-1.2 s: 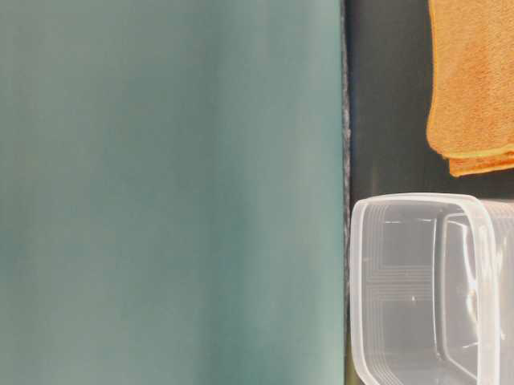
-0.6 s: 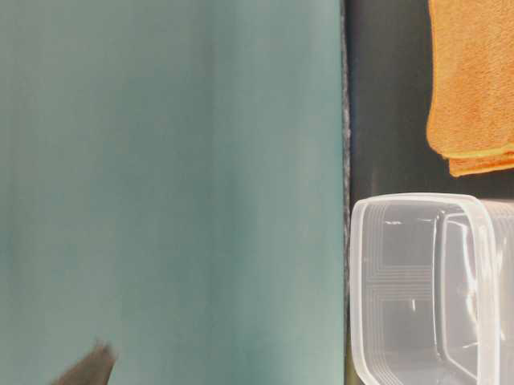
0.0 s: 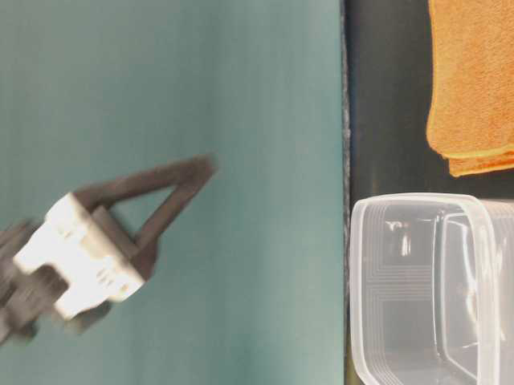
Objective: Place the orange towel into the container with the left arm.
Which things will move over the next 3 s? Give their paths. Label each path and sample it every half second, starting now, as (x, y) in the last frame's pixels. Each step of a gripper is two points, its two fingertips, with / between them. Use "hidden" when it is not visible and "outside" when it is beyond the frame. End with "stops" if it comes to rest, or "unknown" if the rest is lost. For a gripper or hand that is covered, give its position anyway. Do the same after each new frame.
orange towel: (479, 82) (479, 82) (479, 82) (376, 130) (249, 190) (352, 305) (361, 305)
black robot gripper: (210, 158)/(215, 168) (398, 47)/(399, 62) (512, 32)/(512, 50) (383, 103)/(384, 116) (222, 189)/(222, 196) (325, 310)/(327, 318) (335, 306)/(337, 315)

